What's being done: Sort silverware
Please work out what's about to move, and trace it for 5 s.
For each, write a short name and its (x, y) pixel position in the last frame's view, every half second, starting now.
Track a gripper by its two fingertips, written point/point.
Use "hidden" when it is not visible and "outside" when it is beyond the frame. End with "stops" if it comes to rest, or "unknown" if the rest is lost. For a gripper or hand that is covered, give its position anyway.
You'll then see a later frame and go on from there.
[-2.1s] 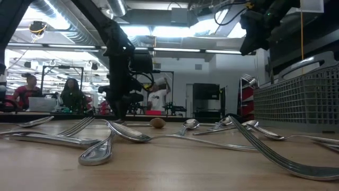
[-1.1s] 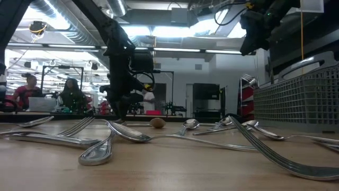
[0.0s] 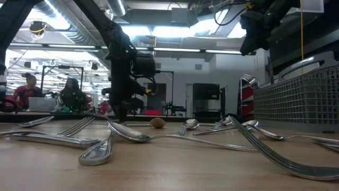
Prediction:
silver fork: (100, 118) (96, 119) (138, 94) (171, 72) (204, 49) (220, 41) (224, 39) (230, 31) (232, 29) (236, 32) (244, 42)
robot's left gripper: (120, 122)/(121, 124) (122, 117)/(122, 117) (160, 80)/(160, 80) (195, 32)/(195, 32) (211, 20)/(211, 20) (214, 18)/(214, 18) (219, 9)/(219, 9) (225, 0)/(225, 0) outside outside (218, 18)/(218, 8)
robot's right gripper: (242, 54)/(243, 56) (242, 54)/(243, 57) (241, 53)/(243, 56) (239, 50)/(240, 52) (238, 27)/(240, 30) (237, 13)/(235, 18) (234, 4)/(230, 9) (231, 4)/(228, 8) (222, 9)/(221, 10) (222, 14)/(222, 15) (237, 27)/(237, 27)

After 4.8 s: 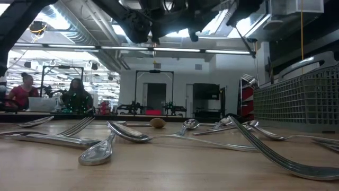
silver fork: (242, 37) (249, 48) (256, 61) (261, 79) (262, 84) (263, 90) (263, 93) stops
robot's left gripper: (220, 11)/(221, 2) (222, 29)/(222, 19) (228, 34)/(228, 25) (228, 38)/(228, 28) (228, 38)/(228, 29) (225, 45)/(226, 36) (224, 52)/(225, 43) (215, 53)/(216, 45) (209, 50)/(209, 41) (148, 87)/(150, 81) (156, 93)/(153, 90)
robot's right gripper: (229, 26)/(229, 26) (247, 33)/(247, 33) (244, 56)/(244, 56) (250, 74)/(250, 74) (255, 78)/(256, 78) (255, 78)/(256, 78) (257, 77)/(259, 77) (256, 77)/(260, 76) (258, 68)/(261, 68) (262, 49)/(265, 52) (261, 27)/(262, 32)

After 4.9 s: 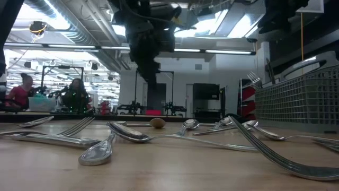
silver spoon: (158, 123) (158, 123) (159, 123) (162, 120) (173, 103) (208, 66) (246, 42) (265, 43) (276, 46) (278, 59) (284, 77)
robot's left gripper: (155, 90)/(153, 85) (161, 106)/(156, 107) (158, 124)/(155, 128) (160, 123)/(159, 124) (171, 106)/(171, 106) (205, 49)/(205, 49) (229, 6)/(229, 6) (247, 3)/(247, 3) (257, 26)/(257, 26) (270, 41)/(270, 41) (269, 48)/(270, 47)
robot's right gripper: (260, 28)/(261, 34) (262, 24)/(263, 30) (262, 24)/(263, 30) (264, 23)/(264, 29) (271, 9)/(270, 17) (280, 11)/(278, 19) (281, 19)/(277, 27) (279, 25)/(276, 31) stops

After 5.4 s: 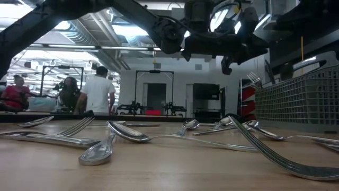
silver spoon: (290, 88) (291, 95) stops
silver spoon: (187, 127) (187, 127) (186, 127) (186, 127) (185, 127) (185, 125) (184, 124) (213, 100) (260, 60) (280, 42) (275, 70)
robot's left gripper: (269, 48)/(272, 43) (244, 76)/(246, 71) (202, 107)/(204, 103) (193, 116)/(195, 113) (185, 125)/(188, 122) (188, 126)/(189, 124) (190, 122)/(190, 122) (220, 82)/(220, 82) (254, 23)/(254, 23) (254, 24)/(254, 24) (254, 52)/(254, 52)
robot's right gripper: (278, 24)/(275, 30) (288, 8)/(281, 18) (287, 10)/(281, 19) (288, 10)/(281, 19) (289, 11)/(282, 21) (289, 11)/(282, 21) (289, 11)/(282, 21) (289, 12)/(282, 21) (287, 15)/(281, 24) stops

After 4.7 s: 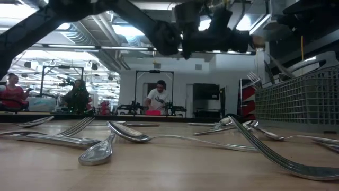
silver spoon: (273, 60) (275, 76) (278, 81) (281, 87) (284, 92) stops
robot's left gripper: (252, 38)/(252, 38) (256, 55)/(257, 55) (257, 55)/(260, 55) (251, 34)/(255, 31) (211, 40)/(214, 37) (158, 44)/(160, 39) (138, 62)/(140, 59) (137, 62)/(139, 60) (136, 65)/(138, 63) (134, 67)/(136, 65) (134, 69)/(135, 67)
robot's right gripper: (285, 14)/(280, 23) (285, 14)/(280, 23) (285, 14)/(280, 23) (284, 11)/(278, 19) outside/(279, 7) outside/(274, 2) (249, 4)/(245, 12) (239, 32)/(231, 38) (256, 92)/(241, 95) (253, 116)/(238, 117) (254, 126)/(239, 127)

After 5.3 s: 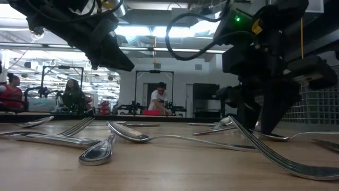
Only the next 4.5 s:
silver spoon: (301, 135) (311, 138) (306, 127) (286, 89) (266, 51) (267, 29) (277, 44) (286, 68) (296, 84) (300, 90)
robot's left gripper: (132, 70)/(134, 69) (132, 71)/(134, 68) (132, 71)/(134, 69) (130, 74)/(132, 72) (129, 75)/(131, 73) (129, 75)/(131, 73) (129, 75)/(131, 73) (129, 75)/(131, 73) (129, 75)/(131, 73) (117, 87)/(119, 85)
robot's right gripper: (265, 141)/(248, 142) (272, 142)/(269, 142) (261, 120)/(261, 121) (225, 68)/(225, 68) (223, 34)/(223, 34) (243, 14)/(243, 14) (263, 27)/(263, 27) (273, 54)/(273, 54) (284, 67)/(284, 66) (290, 73)/(292, 70)

